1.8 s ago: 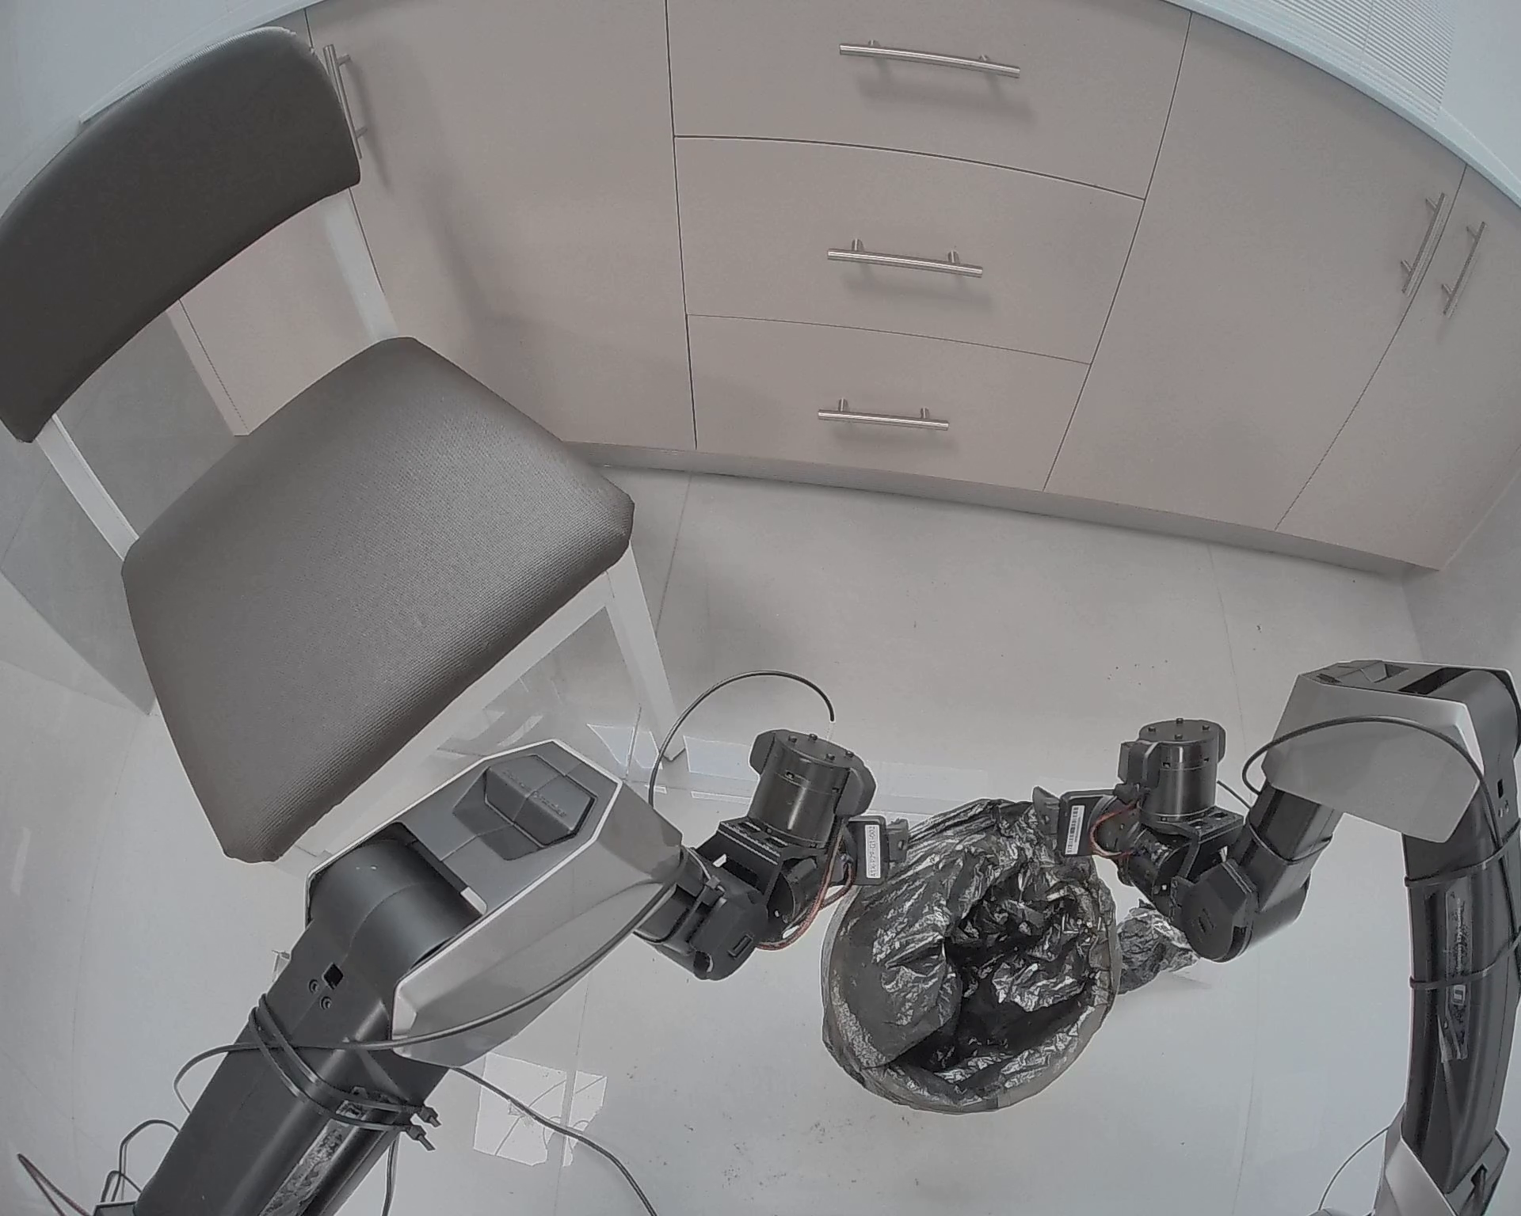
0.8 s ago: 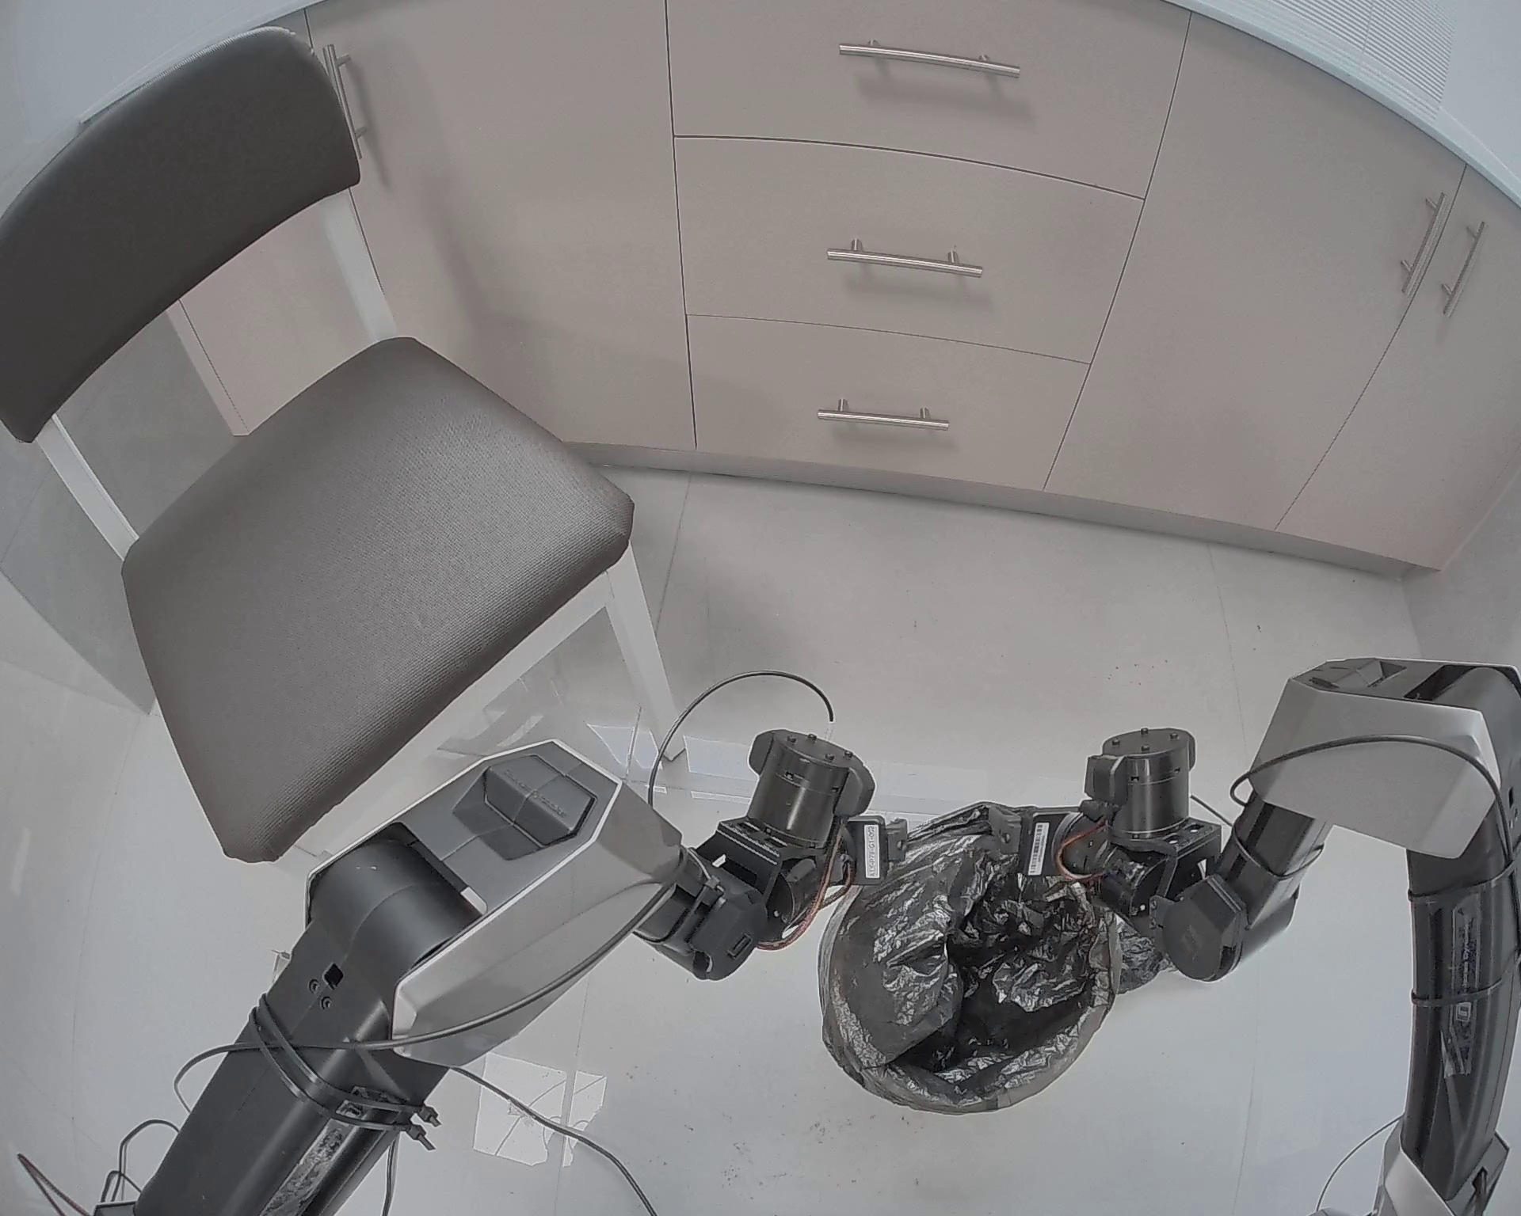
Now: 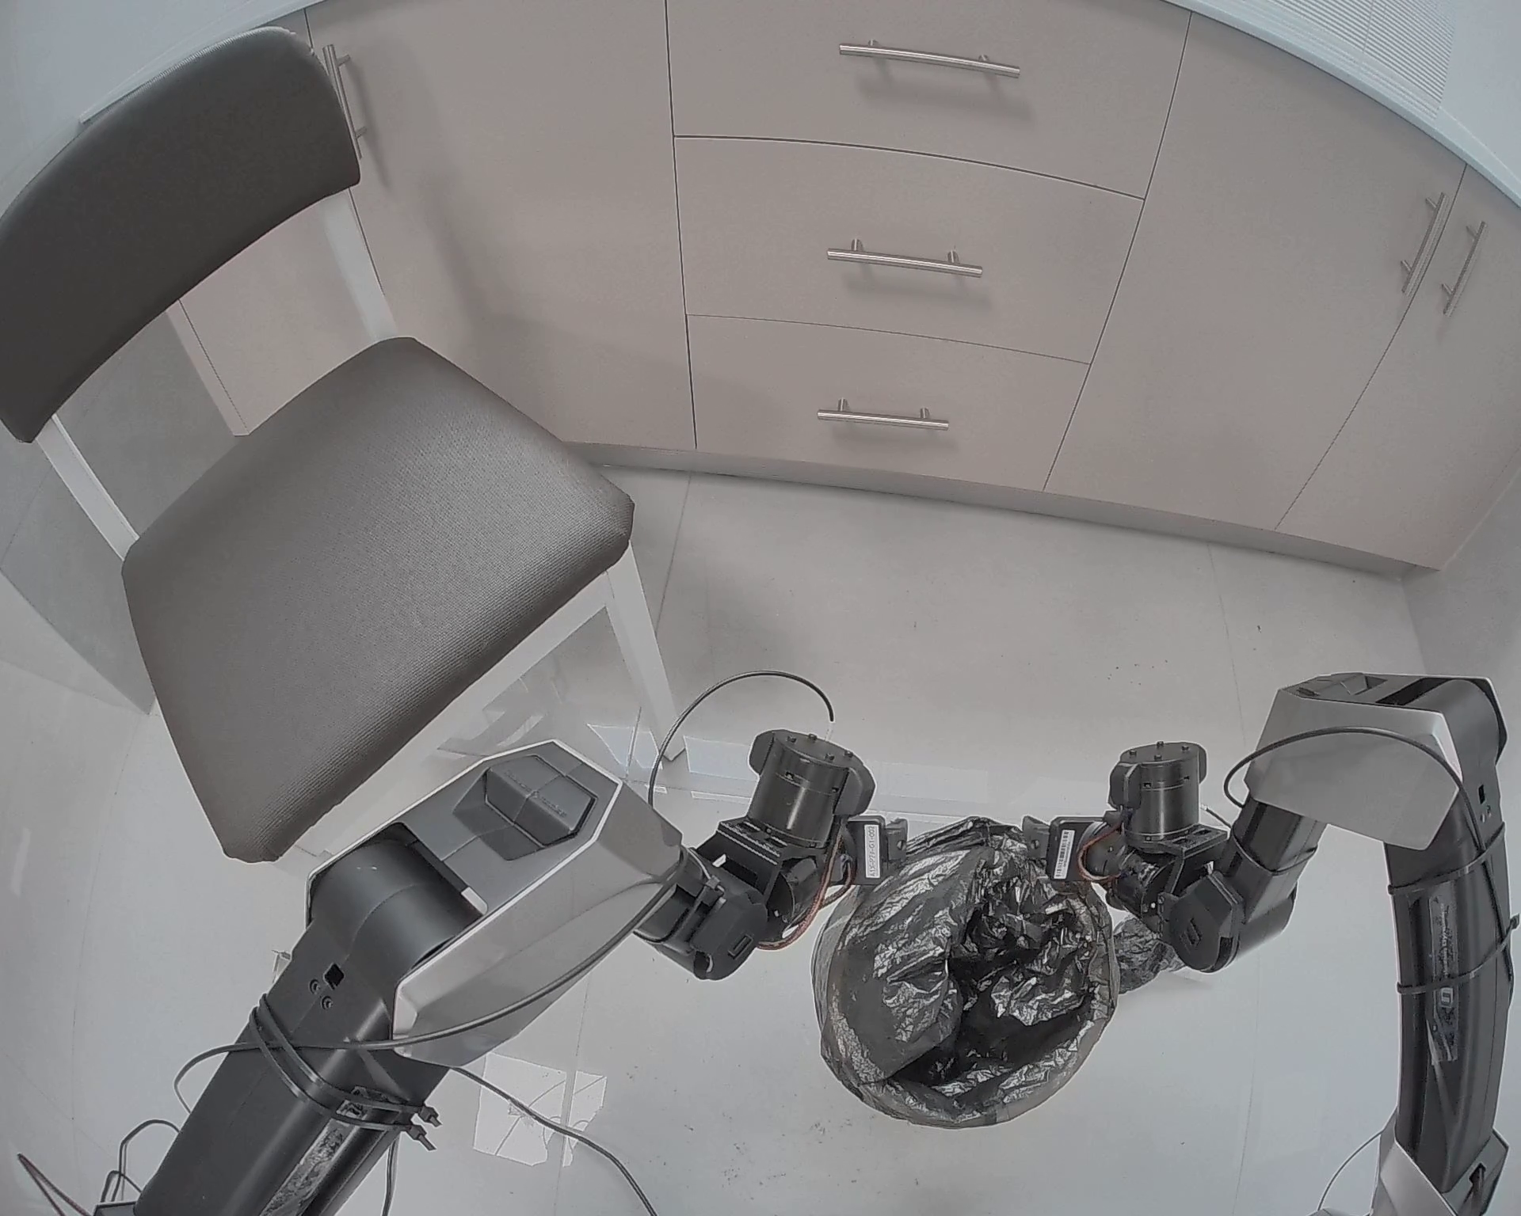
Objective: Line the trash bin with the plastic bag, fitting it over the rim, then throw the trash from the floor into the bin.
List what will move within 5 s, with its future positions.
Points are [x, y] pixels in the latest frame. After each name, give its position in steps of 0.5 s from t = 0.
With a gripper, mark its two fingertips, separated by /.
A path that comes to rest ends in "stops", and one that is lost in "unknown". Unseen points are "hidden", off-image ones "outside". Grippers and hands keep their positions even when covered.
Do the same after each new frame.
black plastic bag: [965, 974] [968, 986] [971, 998] [974, 1009] stops
round trash bin: [965, 976] [967, 988] [970, 1000] stops
robot's left gripper: [792, 830]/[899, 830] [788, 847]/[897, 847] [802, 965]/[916, 997] [813, 978]/[923, 1025] [787, 995]/[889, 1048] [811, 954]/[922, 991] [786, 1030]/[913, 1059] [745, 1054]/[873, 1082] [736, 1043]/[850, 1067] [729, 1048]/[830, 1076] [721, 1062]/[819, 1091]
robot's right gripper: [1032, 824]/[1124, 824] [1049, 833]/[1145, 830] [1078, 856]/[1170, 856] [1081, 894]/[1170, 896] [1080, 897]/[1169, 901] [1083, 896]/[1170, 903] [1115, 904]/[1200, 918] [1141, 783]/[1218, 816] [1126, 720]/[1199, 759] [1117, 954]/[1195, 971] [1112, 1005]/[1187, 1020]

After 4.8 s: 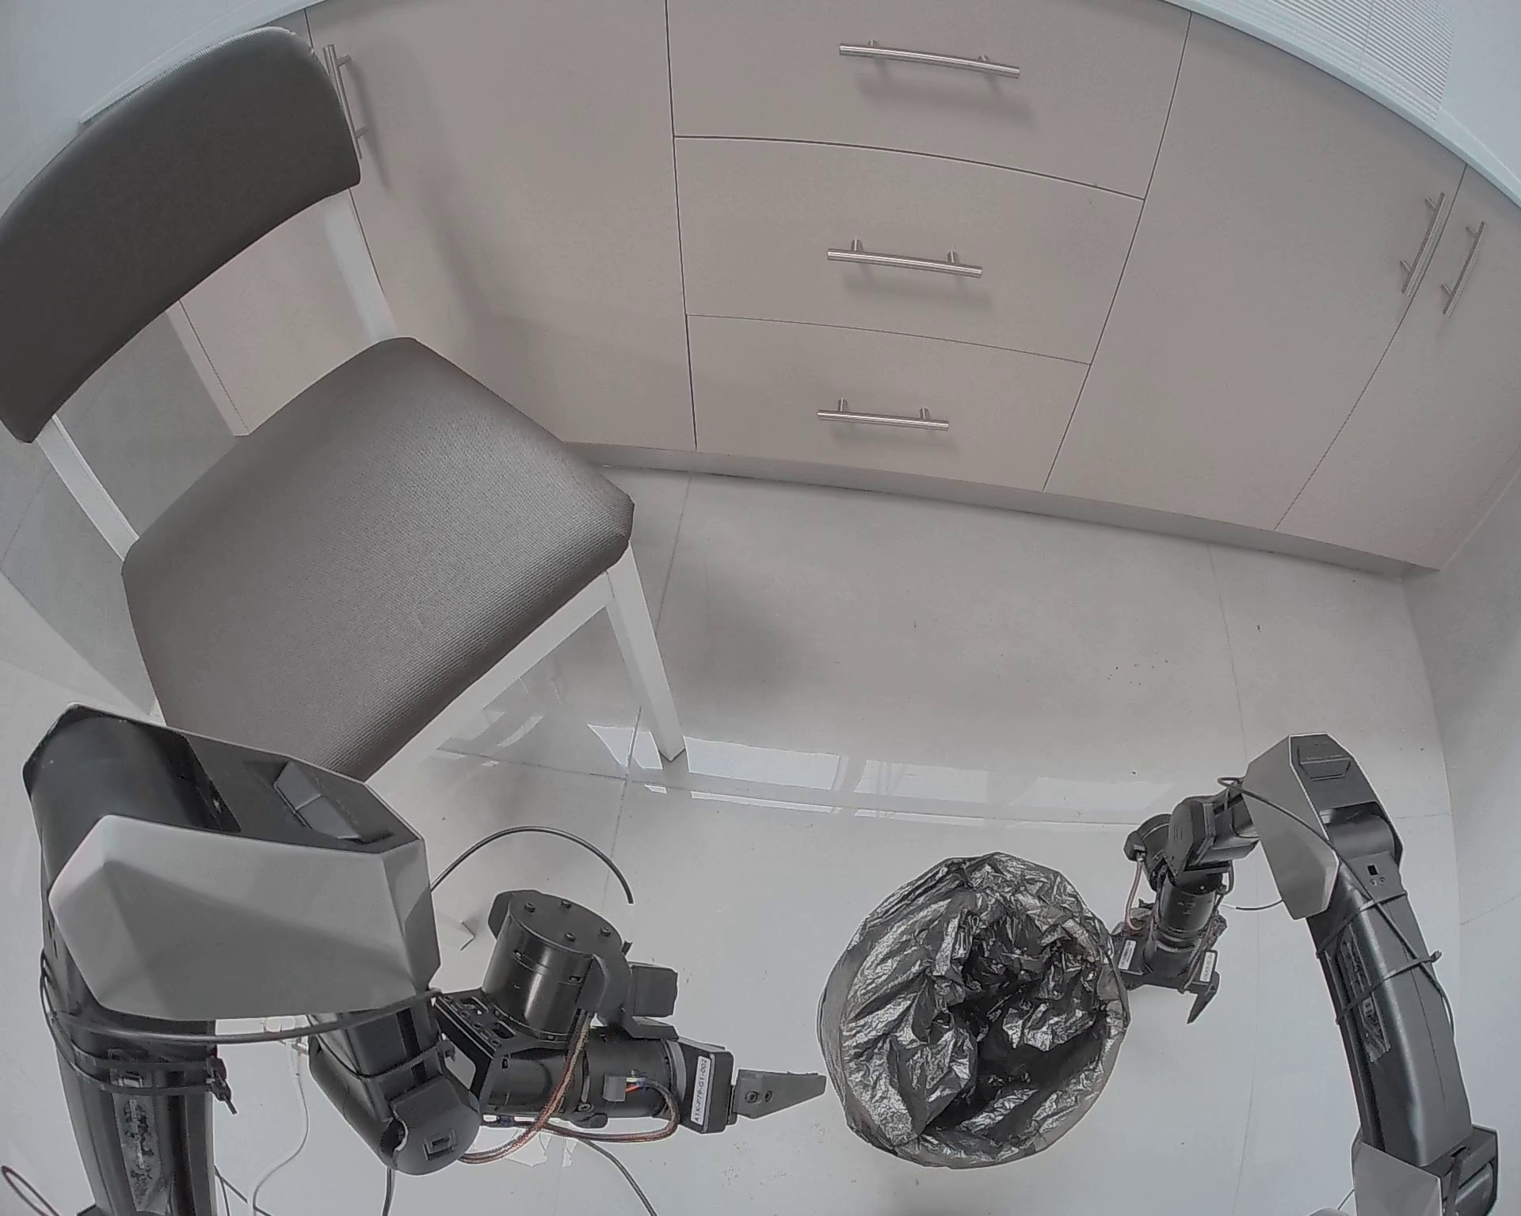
crumpled black plastic trash: [1162, 943] [1162, 943] [1162, 943] [1162, 943] [1162, 943] [1162, 943] [1158, 939] [1170, 885] [1161, 812] [1009, 852] [992, 945]
robot's right gripper: [1113, 1007]/[1190, 1019] [1084, 993]/[1157, 1015] [1066, 978]/[1135, 1008] [1064, 979]/[1133, 1012] [1069, 927]/[1136, 964] [1087, 925]/[1152, 962] [1121, 945]/[1127, 948] [1139, 947]/[1142, 948] [1140, 826]/[1143, 828] [976, 837]/[982, 838] [963, 979]/[969, 978]

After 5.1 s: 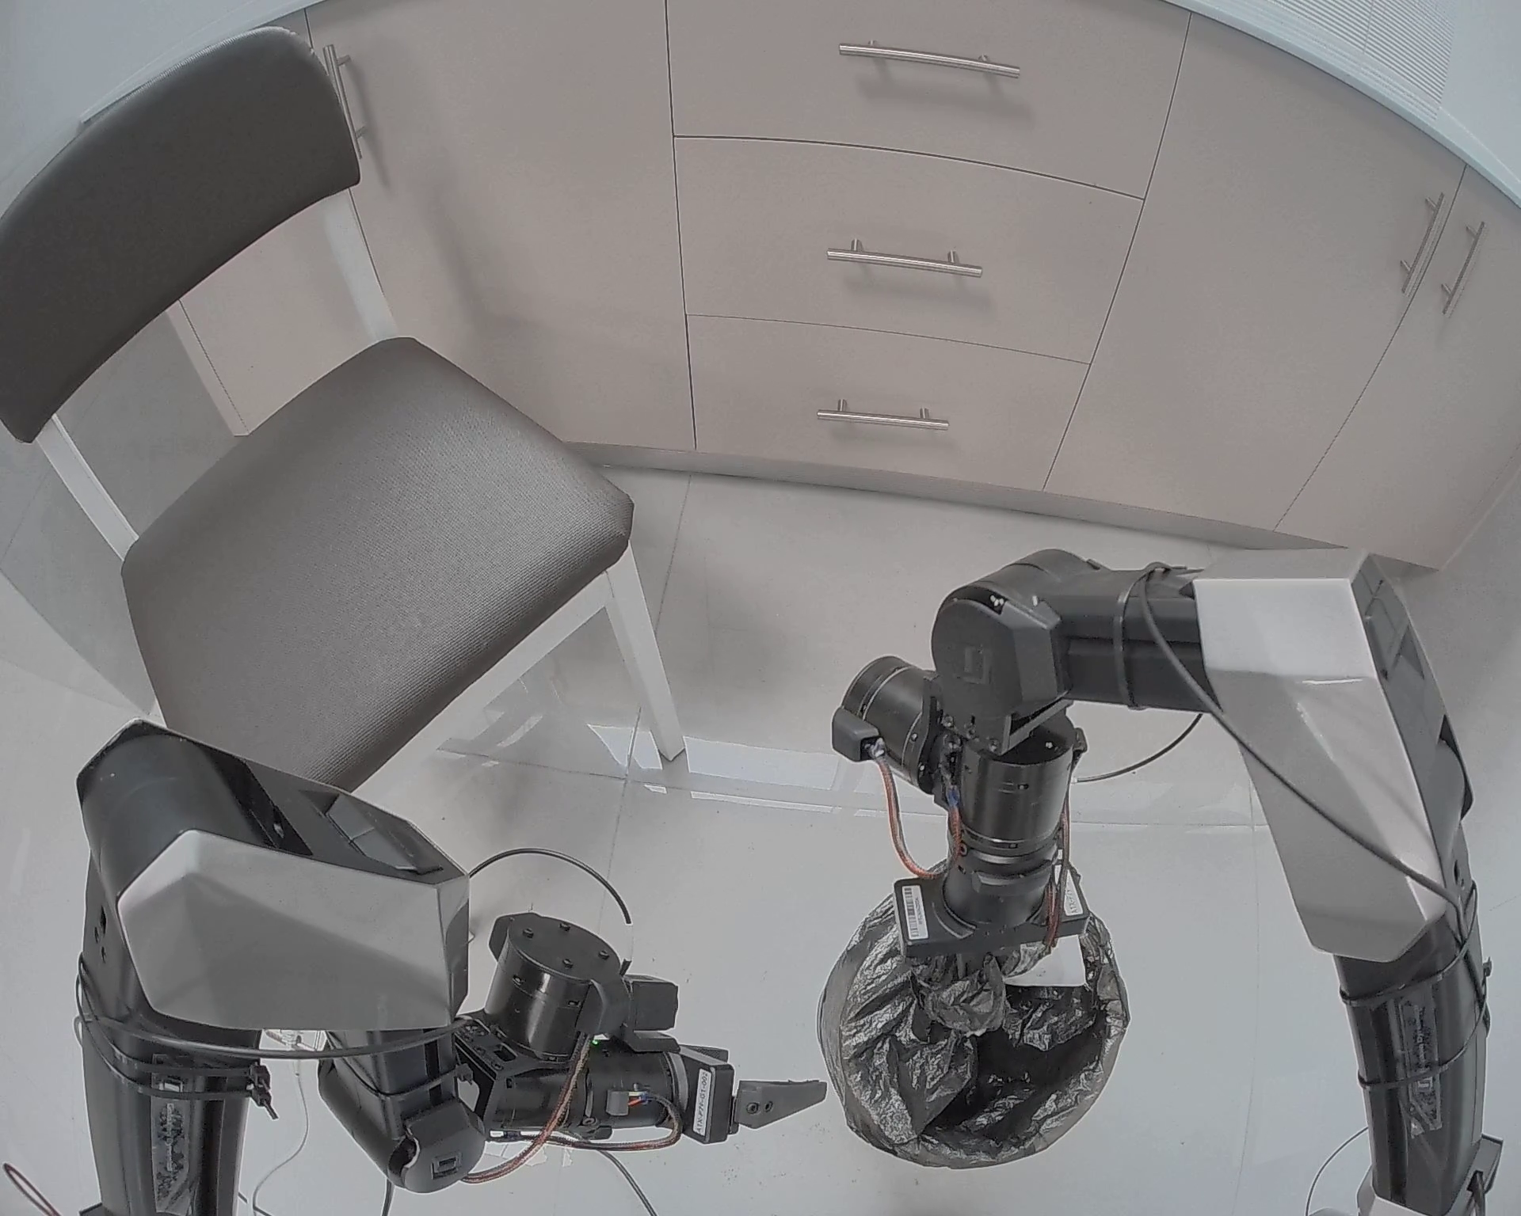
crumpled black plastic trash: [996, 964] [975, 1017] [969, 1027] [968, 1021] [980, 996] [982, 986] [977, 990] [969, 996] [967, 997] stops
robot's right gripper: [968, 991]/[974, 990] [966, 1043]/[971, 1042] [954, 1052]/[959, 1051] [910, 1049]/[1028, 1018] [963, 995]/[1001, 987] [978, 974]/[985, 972] [924, 990]/[1038, 964] [894, 951]/[1014, 931] [903, 911]/[1016, 895] [952, 928]/[957, 927] [994, 993]/[999, 991]

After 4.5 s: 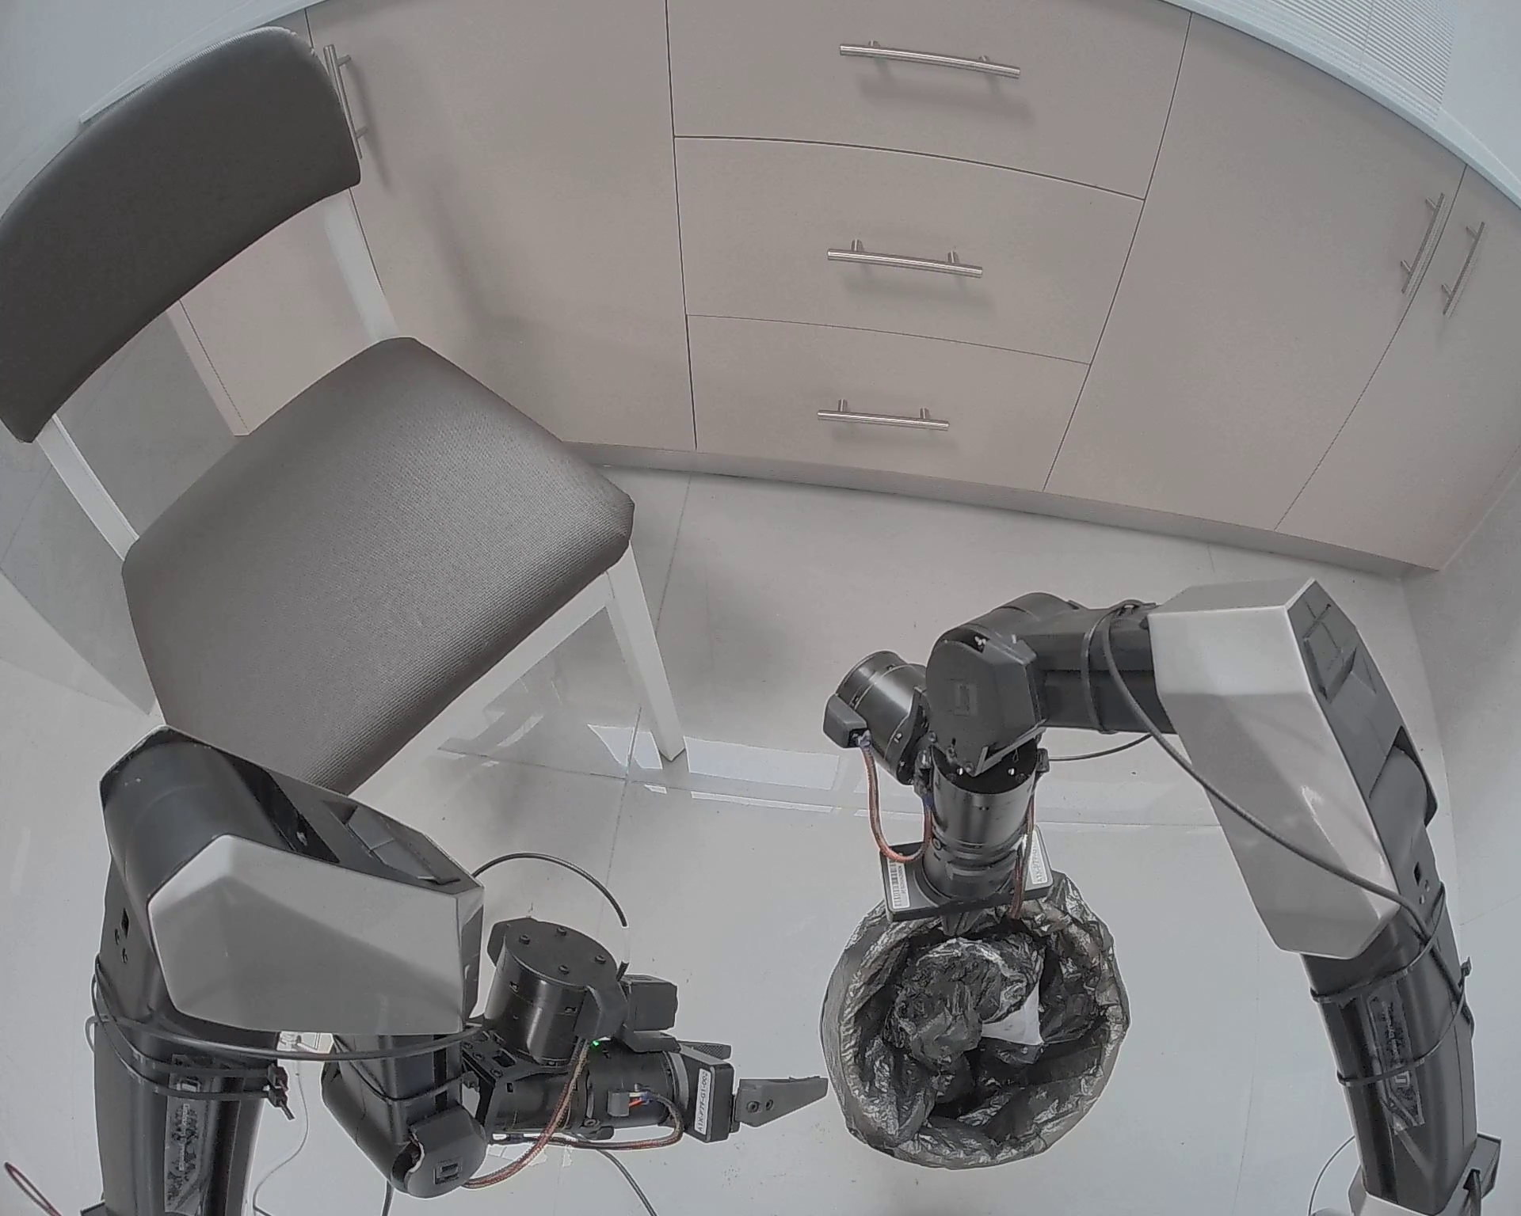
crumpled black plastic trash: [967, 997] [961, 1008] [954, 1018] [946, 1027] [939, 1033] [939, 1033] [939, 1034] [939, 1035] [937, 1036] [936, 1034] [935, 1022]
robot's right gripper: [952, 928]/[957, 927] [994, 993]/[999, 991] [963, 999]/[968, 998] [964, 1006]/[969, 1005] [963, 1013]/[968, 1012] [967, 1018]/[972, 1017] [969, 1023]/[973, 1021] [982, 1020]/[987, 1018] [1003, 994]/[1007, 992] [953, 971]/[957, 969] [935, 946]/[939, 944]

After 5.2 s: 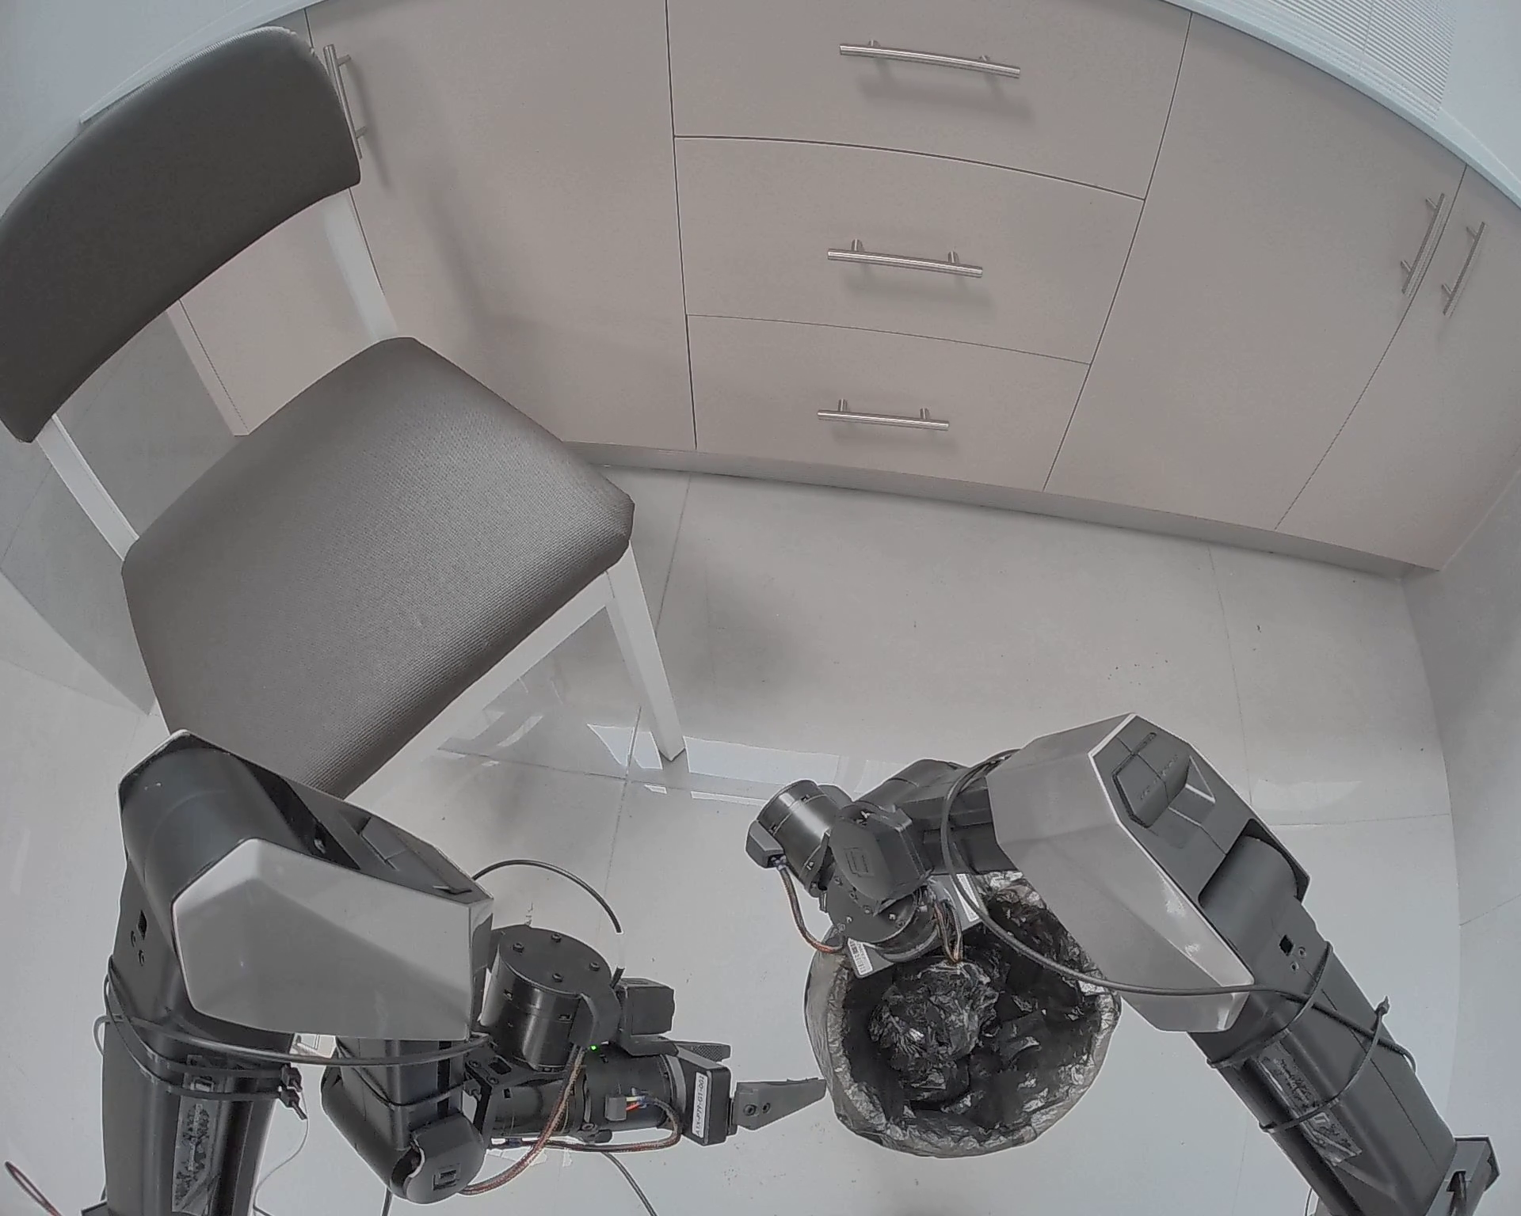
black plastic bag: [962, 1000] [951, 981] [941, 955] [933, 933] [932, 929] [930, 928] [927, 927] stops
round trash bin: [962, 1002] [951, 983] [941, 957] [933, 936] [932, 931] [930, 930] [927, 929] stops
crumpled black plastic trash: [934, 1014] [929, 993] [917, 972] [910, 958] [910, 957] [910, 955] [908, 951] [904, 941] stops
robot's left gripper: [726, 1058]/[819, 1092] [726, 1058]/[818, 1091] [725, 1059]/[818, 1092] [726, 1058]/[818, 1092] [726, 1059]/[818, 1092] [724, 1060]/[817, 1093] [724, 1060]/[817, 1093] [724, 1060]/[817, 1093] [724, 1052]/[816, 1086] [687, 960]/[792, 989] [433, 784]/[543, 797]
robot's right gripper: [930, 934]/[934, 932] [919, 901]/[924, 899] [904, 875]/[909, 873] [897, 860]/[901, 857] [957, 894]/[961, 890] [946, 945]/[950, 943] [939, 932]/[942, 930] [939, 905]/[943, 903] [1051, 866]/[1055, 863] [1302, 705]/[1307, 700] outside

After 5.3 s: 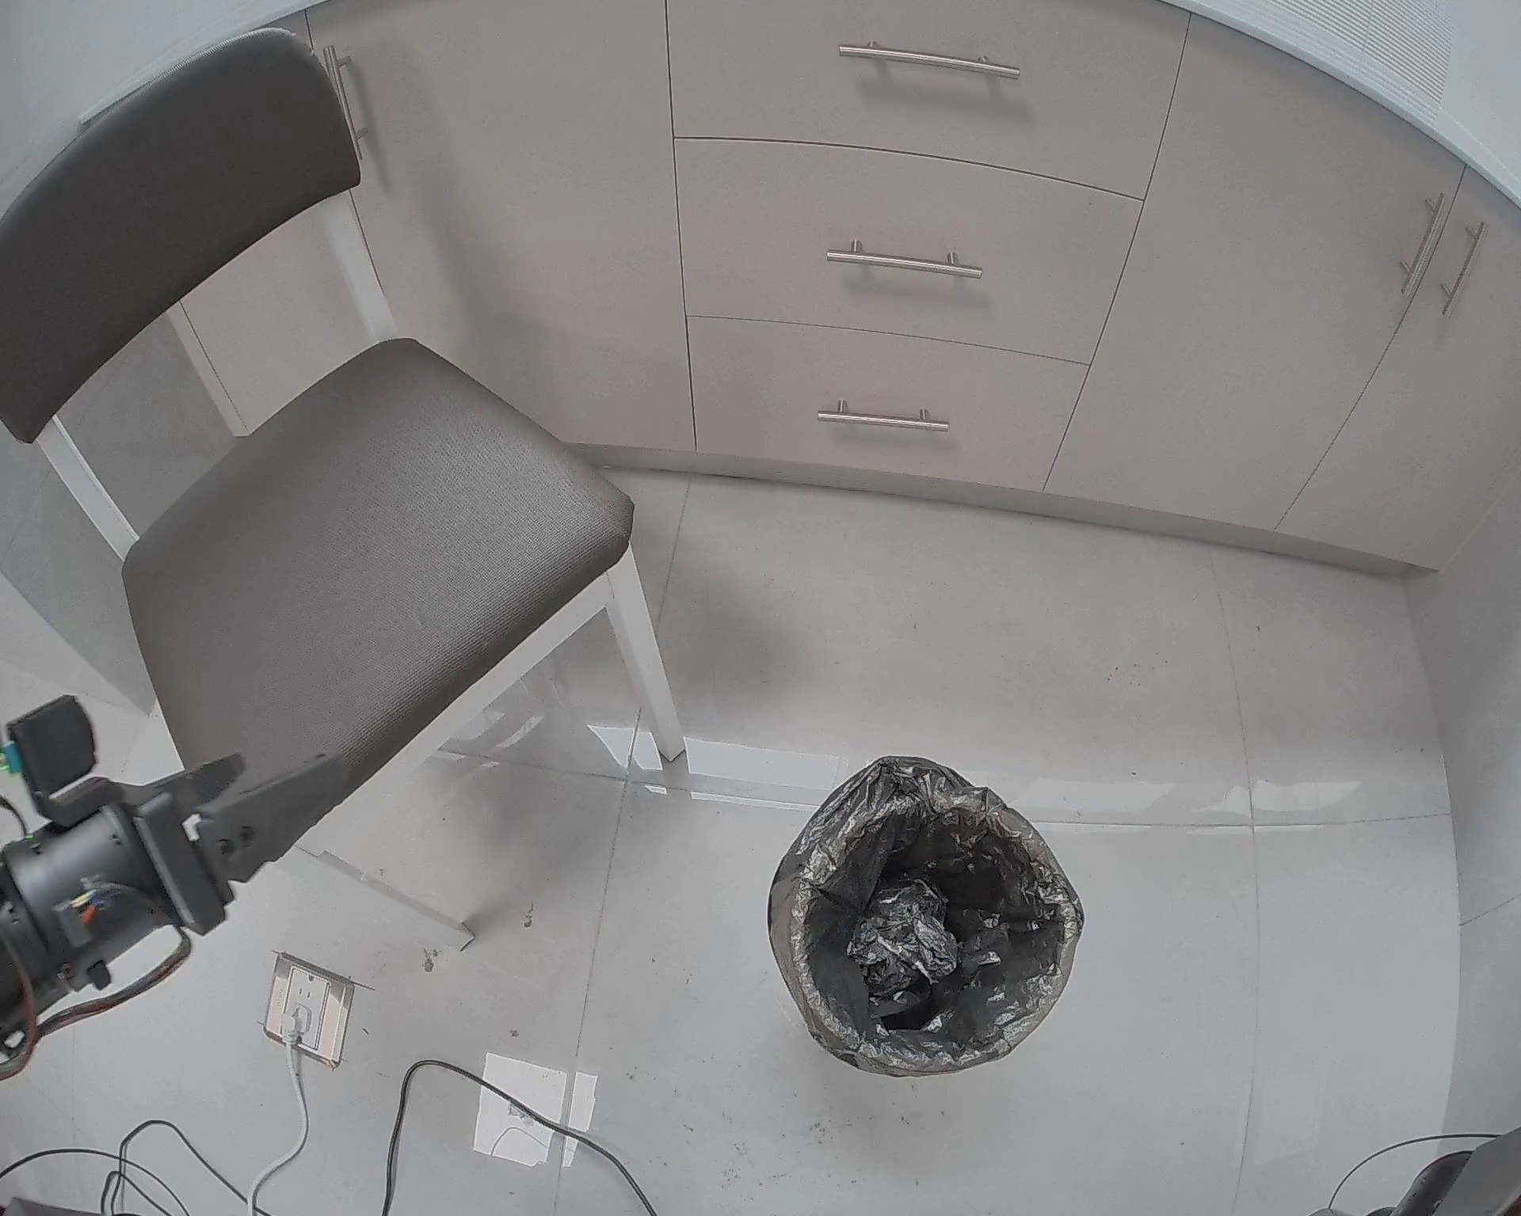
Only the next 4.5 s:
robot's left gripper: [245, 768]/[341, 770] outside/[58, 879] outside/[81, 989] [8, 1002]/[108, 1027] [99, 1029]/[219, 1117] [58, 1017]/[175, 1080] [58, 1019]/[172, 1078] [68, 1021]/[185, 1087] stops

